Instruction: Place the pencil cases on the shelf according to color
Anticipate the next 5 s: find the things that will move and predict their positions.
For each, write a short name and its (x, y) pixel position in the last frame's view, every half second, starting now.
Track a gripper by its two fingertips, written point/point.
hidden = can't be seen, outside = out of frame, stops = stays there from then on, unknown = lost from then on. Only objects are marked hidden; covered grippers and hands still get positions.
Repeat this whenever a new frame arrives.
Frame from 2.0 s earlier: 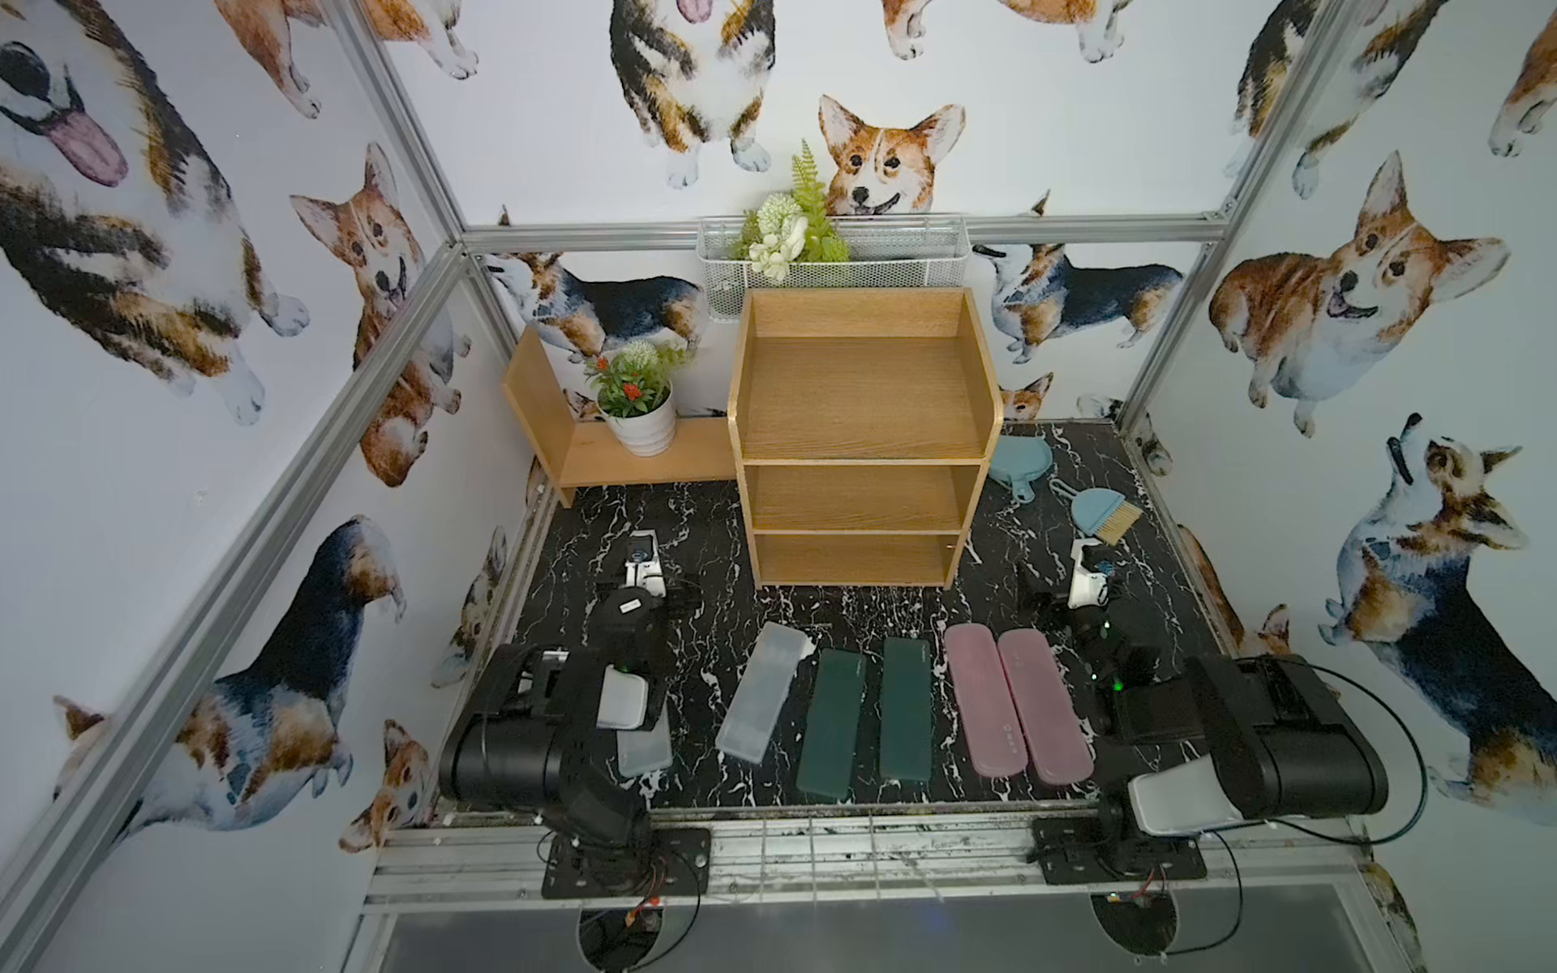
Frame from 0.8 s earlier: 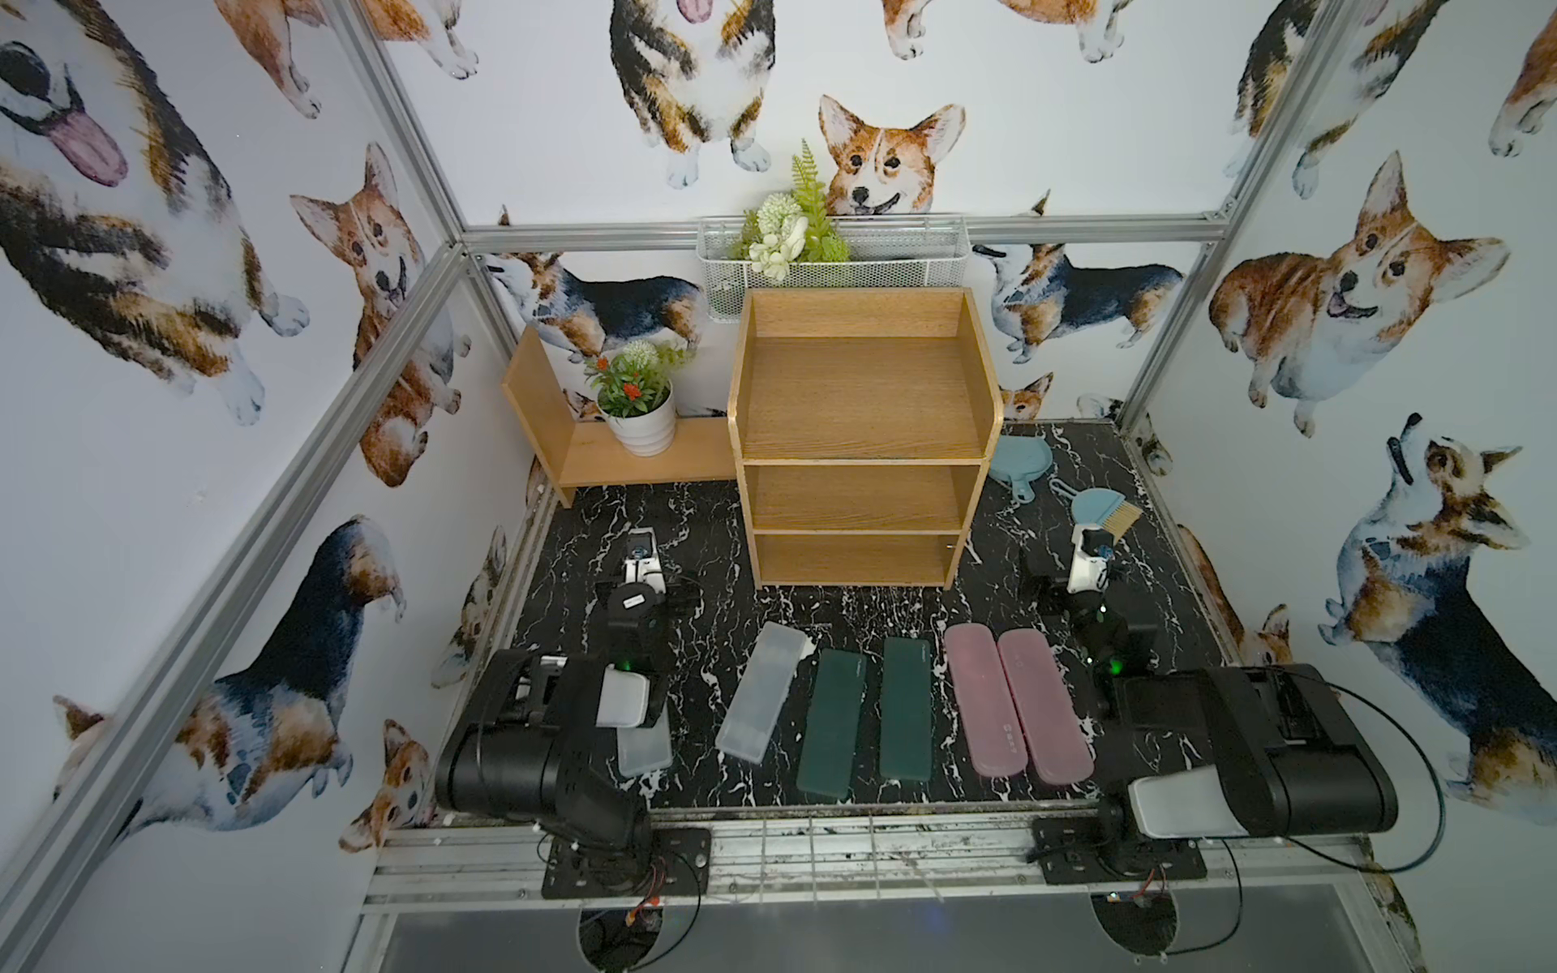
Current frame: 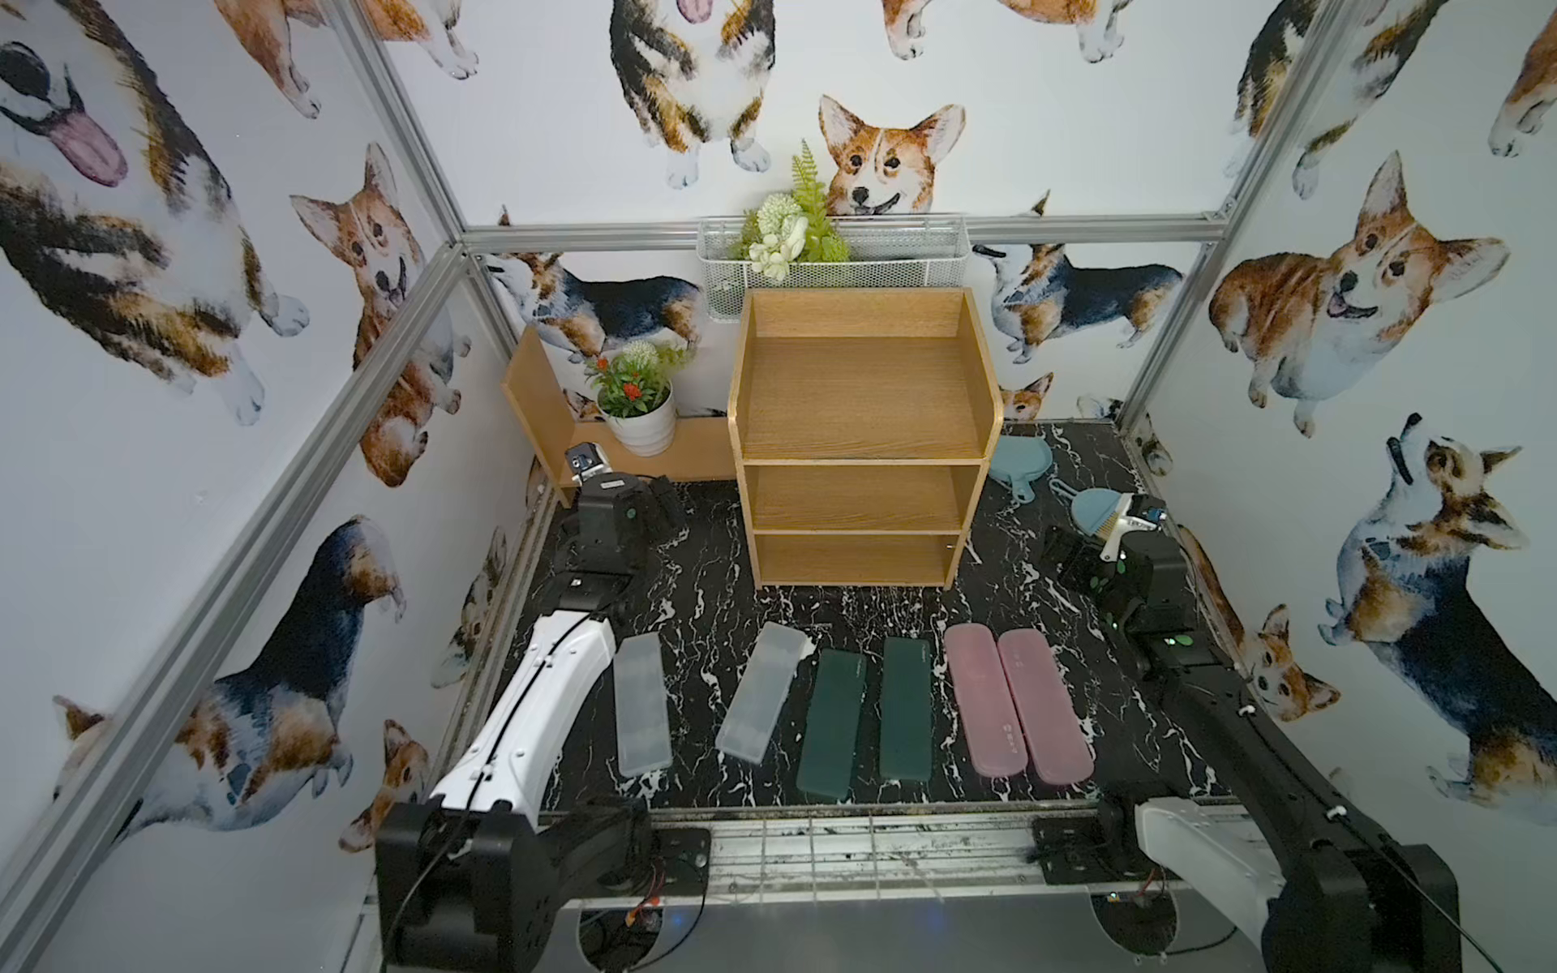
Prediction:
pink pencil case: (1044, 705) (1044, 705) (1044, 705) (1046, 705) (1046, 705) (1040, 697) (1025, 680) (1015, 667) stops
left gripper: (589, 501)/(676, 496) (632, 547)/(698, 555) (666, 566)/(735, 581) (663, 573)/(733, 587) (652, 584)/(708, 598) (653, 583)/(710, 597) (655, 580)/(715, 595) (657, 579)/(718, 594) (681, 564)/(754, 579) (693, 561)/(770, 575) (691, 557)/(766, 572)
right gripper: (1051, 550)/(1119, 545) (1000, 620)/(1053, 598) (980, 674)/(1025, 647) (958, 691)/(1007, 664) (965, 666)/(1011, 638) (983, 679)/(1025, 649) (983, 665)/(1032, 642) (983, 657)/(1039, 642) (985, 696)/(1041, 681) (987, 704)/(1043, 690) (983, 708)/(1041, 696)

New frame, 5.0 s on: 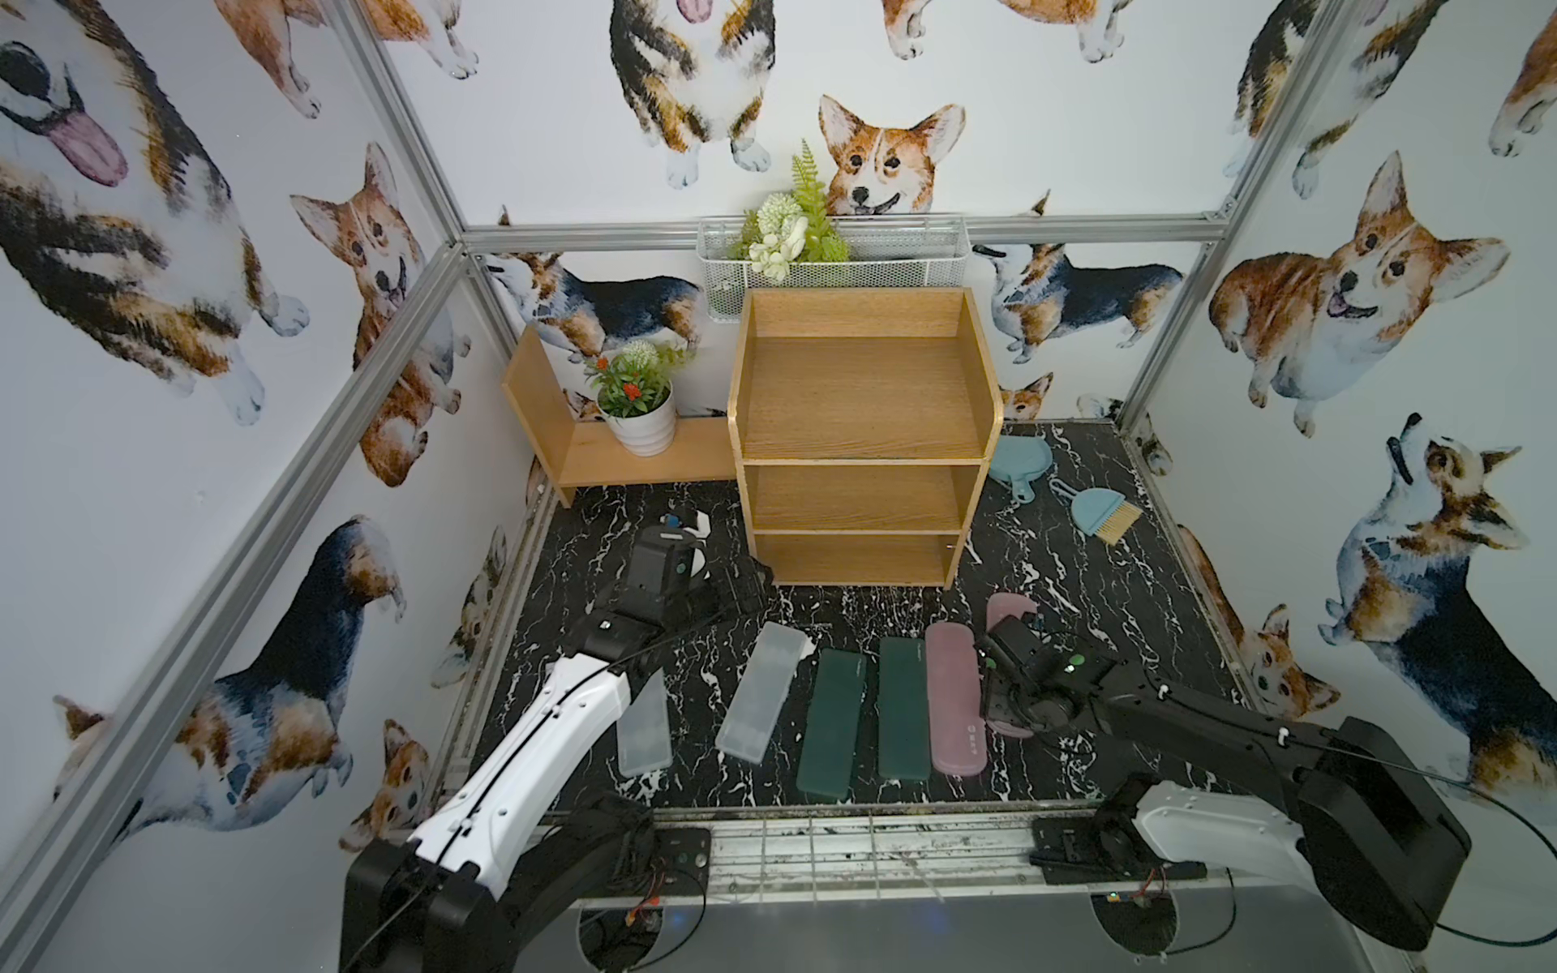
pink pencil case: (1012, 664) (1012, 674) (1012, 676) (1009, 670) (989, 655) (944, 626) (901, 577) (915, 443) (922, 367) (914, 385) (908, 405)
left gripper: (691, 557)/(766, 572) (689, 557)/(766, 572) (696, 557)/(774, 572) (696, 553)/(774, 570) (695, 546)/(773, 563) (695, 538)/(770, 553) (700, 523)/(765, 534) (712, 499)/(771, 508) (723, 510)/(779, 522) (727, 529)/(783, 543) (725, 535)/(781, 549)
right gripper: (983, 708)/(1041, 696) (983, 715)/(1041, 703) (976, 715)/(1039, 705) (982, 713)/(1038, 707) (964, 701)/(1016, 698) (924, 683)/(973, 680) (886, 645)/(937, 640) (889, 513)/(944, 510) (895, 417)/(949, 414) (886, 407)/(945, 405) (906, 385)/(954, 387)

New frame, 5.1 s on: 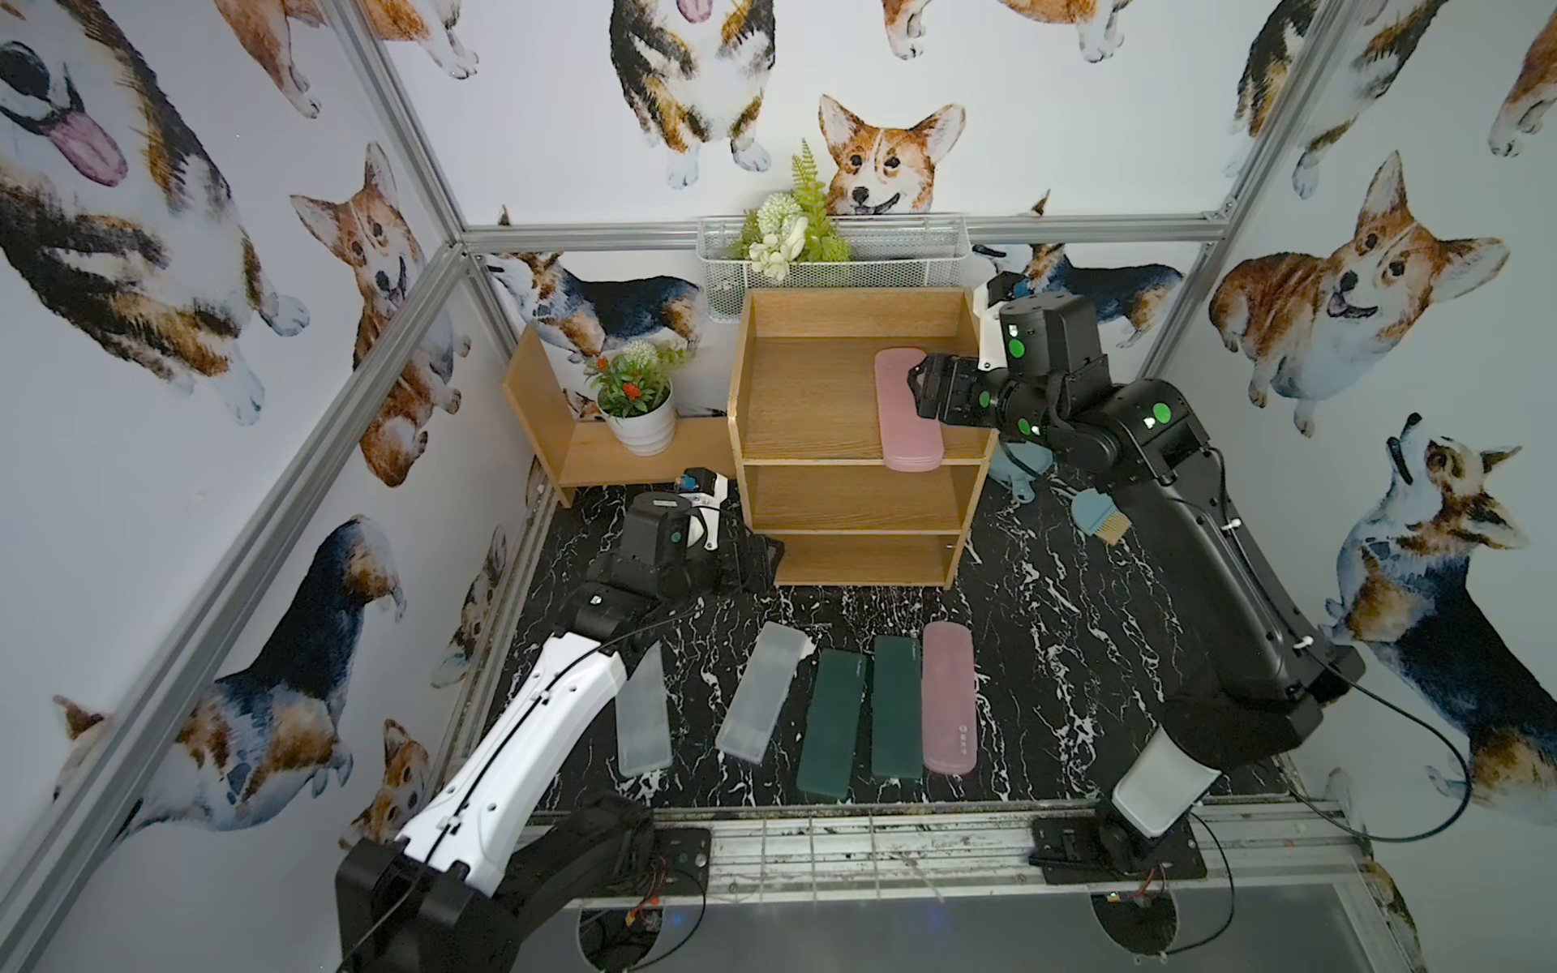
left gripper: (725, 535)/(781, 550) (727, 533)/(783, 548) (720, 539)/(777, 553) (713, 545)/(771, 557) (696, 563)/(751, 576) (672, 590)/(723, 605) (674, 600)/(725, 614) (674, 607)/(725, 622) (677, 598)/(728, 613) stops
right gripper: (912, 379)/(956, 382) (886, 421)/(940, 416) (907, 456)/(962, 455) (929, 492)/(985, 493) (939, 585)/(990, 581) (937, 713)/(982, 699) (924, 728)/(973, 717) (920, 721)/(973, 711) (921, 724)/(975, 714) (924, 728)/(978, 718) (941, 732)/(993, 725)

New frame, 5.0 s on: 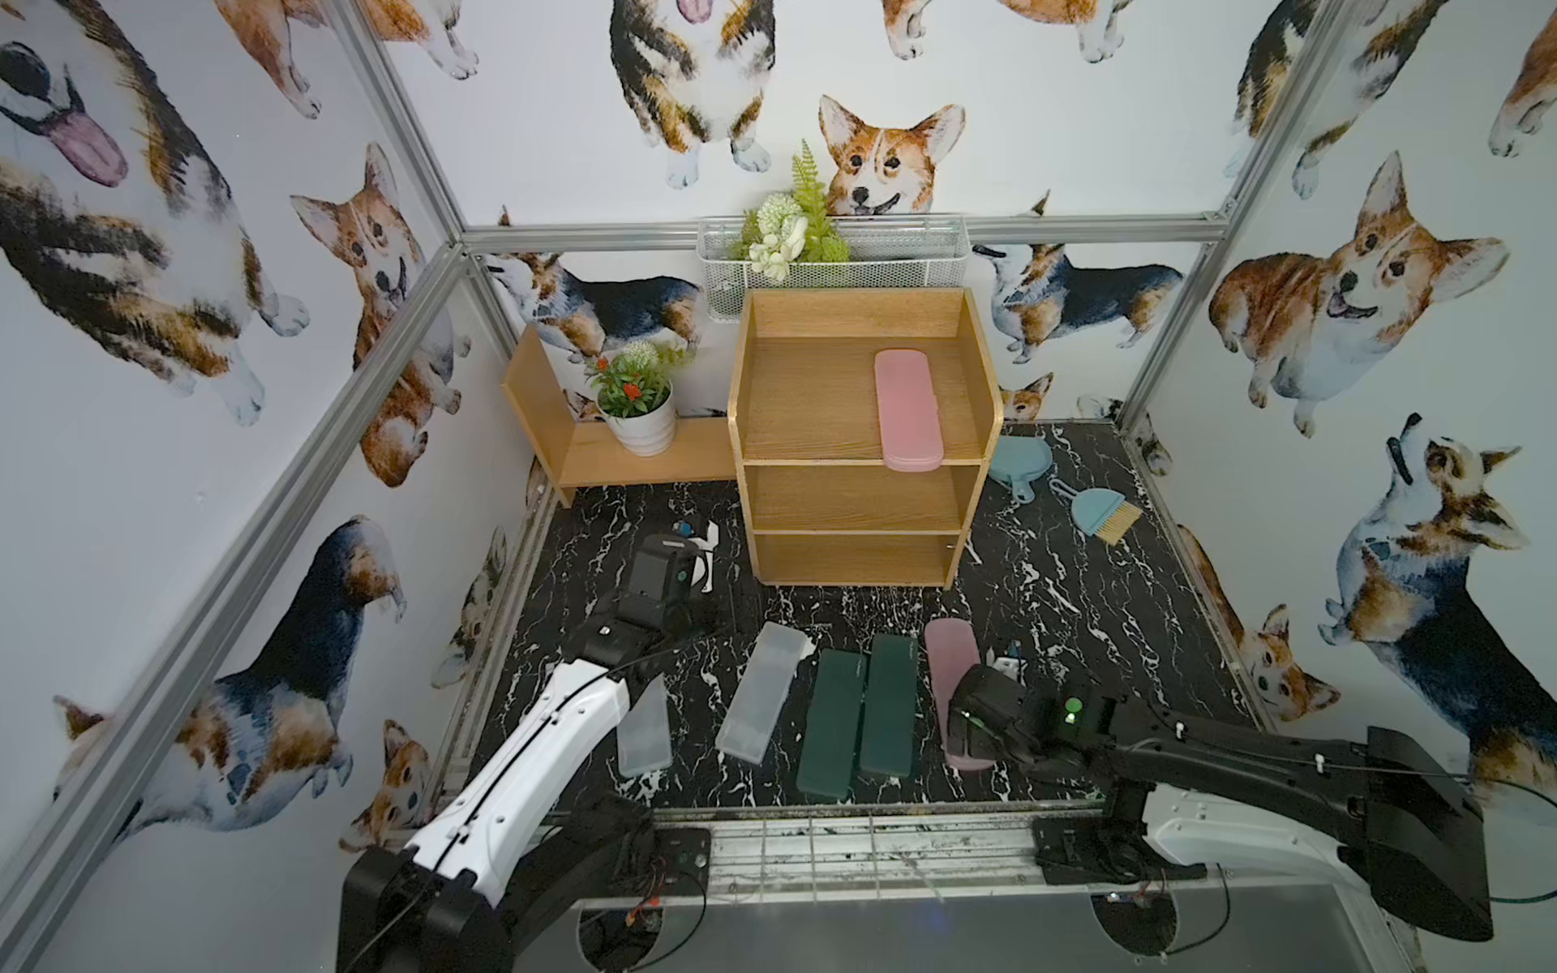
pink pencil case: (958, 693) (956, 693) (956, 693) (955, 696) (951, 697) (930, 685) (916, 625) (885, 561) (857, 439) (827, 373) (813, 395)
left gripper: (679, 589)/(730, 603) (679, 589)/(730, 603) (679, 589)/(730, 603) (678, 590)/(729, 604) (676, 591)/(727, 606) (674, 590)/(725, 605) (679, 577)/(734, 590) (706, 540)/(767, 550) (712, 536)/(771, 547) (713, 551)/(771, 565) (710, 559)/(771, 574)
right gripper: (942, 732)/(993, 725) (937, 742)/(990, 735) (933, 742)/(990, 737) (929, 742)/(988, 737) (925, 742)/(983, 737) (911, 736)/(964, 730) (899, 687)/(951, 680) (870, 634)/(924, 626) (838, 516)/(892, 509) (803, 437)/(859, 430) (791, 431)/(856, 419)

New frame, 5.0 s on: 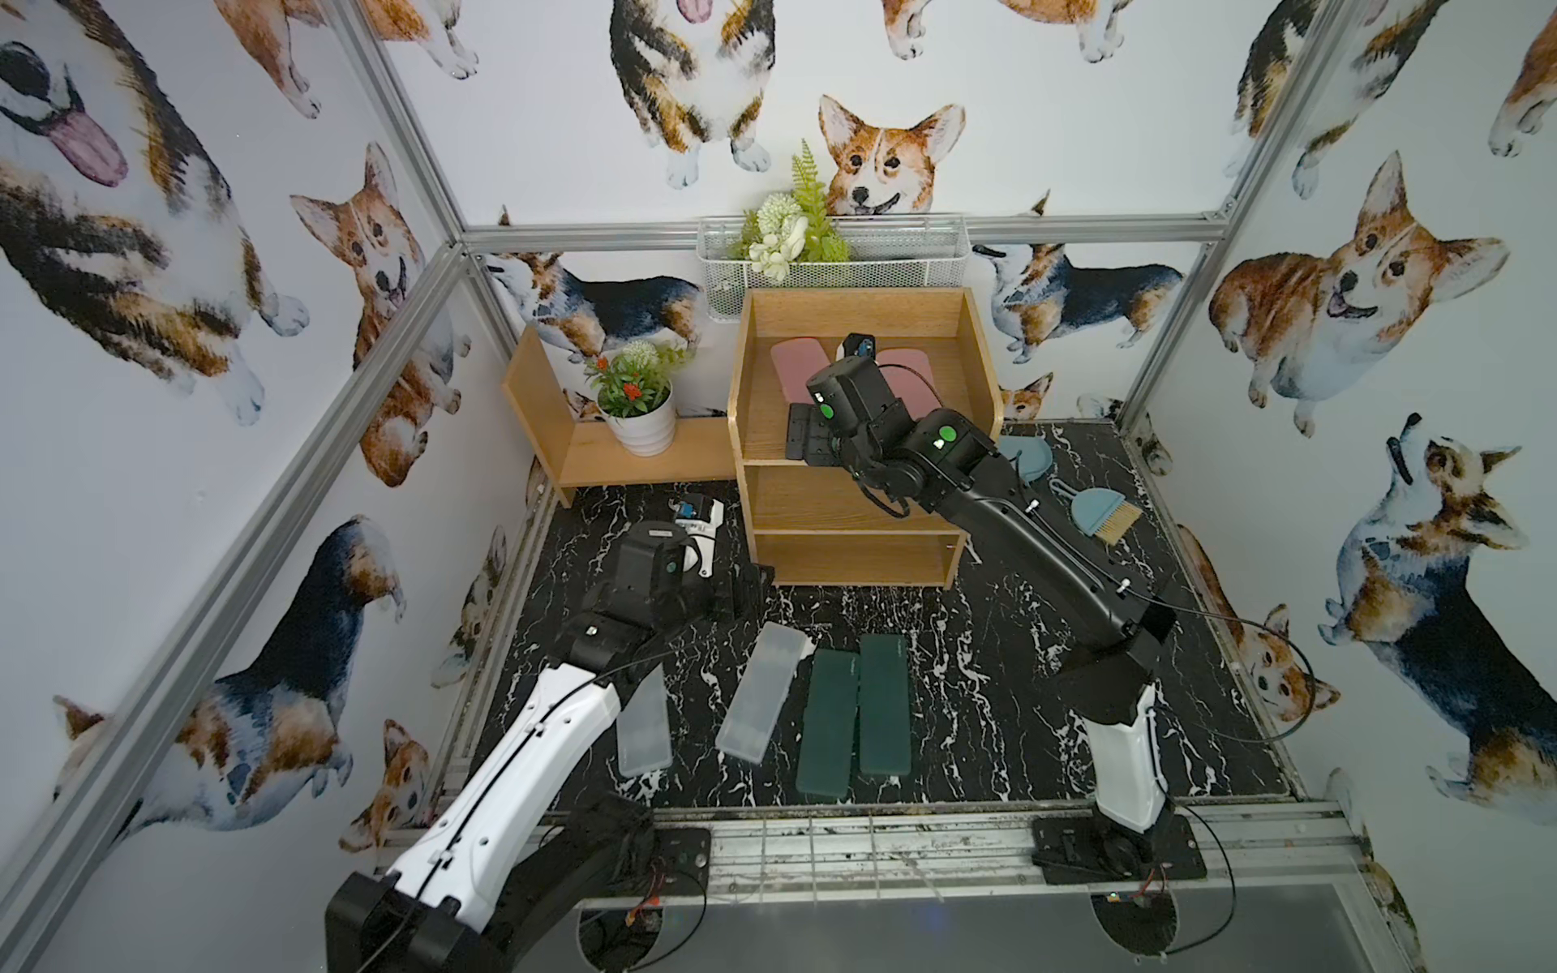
left gripper: (710, 559)/(771, 574) (713, 550)/(776, 564) (710, 552)/(774, 567) (690, 578)/(751, 593) (674, 591)/(734, 606) (659, 601)/(718, 615) (650, 606)/(708, 620) (663, 597)/(722, 611) stops
right gripper: (791, 431)/(856, 418) (808, 409)/(866, 401) (810, 416)/(866, 409) (891, 505)/(945, 508) (893, 589)/(947, 591) (875, 673)/(929, 669) (863, 740)/(917, 733) (875, 742)/(929, 733) (897, 745)/(947, 732) stops

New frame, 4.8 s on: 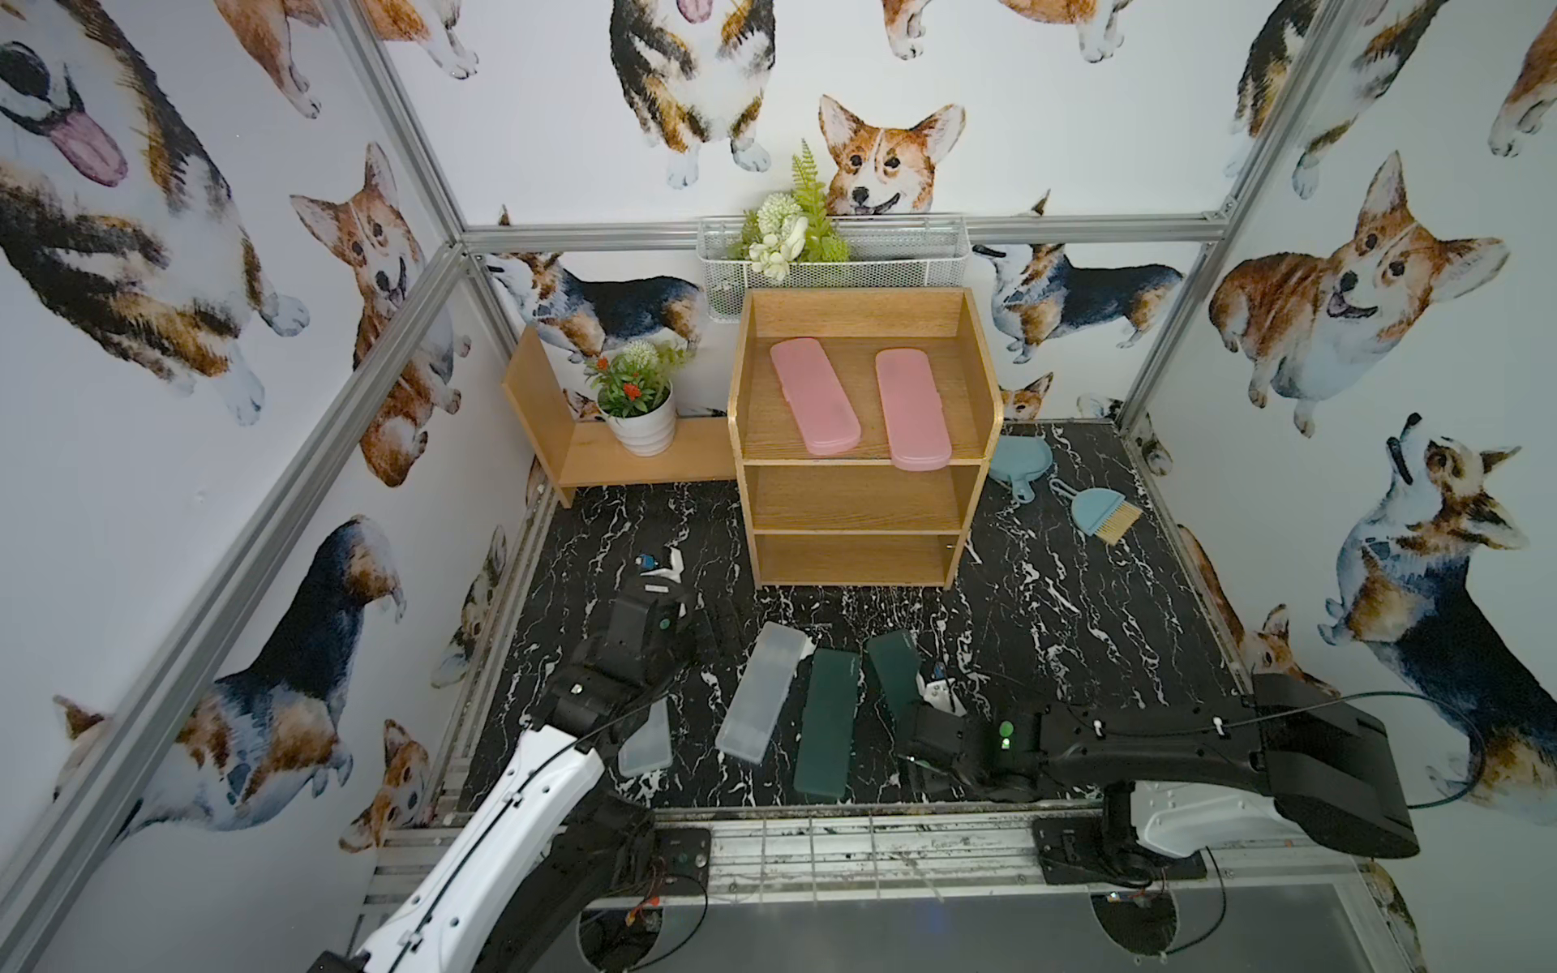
dark green pencil case: (905, 703) (912, 691) (910, 636) (920, 559) (917, 516) (909, 502) (907, 501) (907, 499) (905, 490) stops
left gripper: (669, 608)/(732, 620) (669, 606)/(730, 618) (669, 598)/(730, 610) (671, 597)/(732, 609) (676, 597)/(738, 609) (681, 598)/(744, 611) (681, 598)/(744, 611) (684, 598)/(746, 611) (696, 598)/(755, 613) (708, 598)/(764, 615) (722, 602)/(773, 621)
right gripper: (893, 742)/(946, 732) (903, 737)/(951, 727) (899, 692)/(948, 683) (903, 608)/(952, 600) (898, 561)/(948, 553) (886, 549)/(943, 540) (896, 551)/(956, 545) (919, 574)/(972, 567) (917, 574)/(968, 571) (915, 574)/(963, 574) (863, 681)/(912, 672)

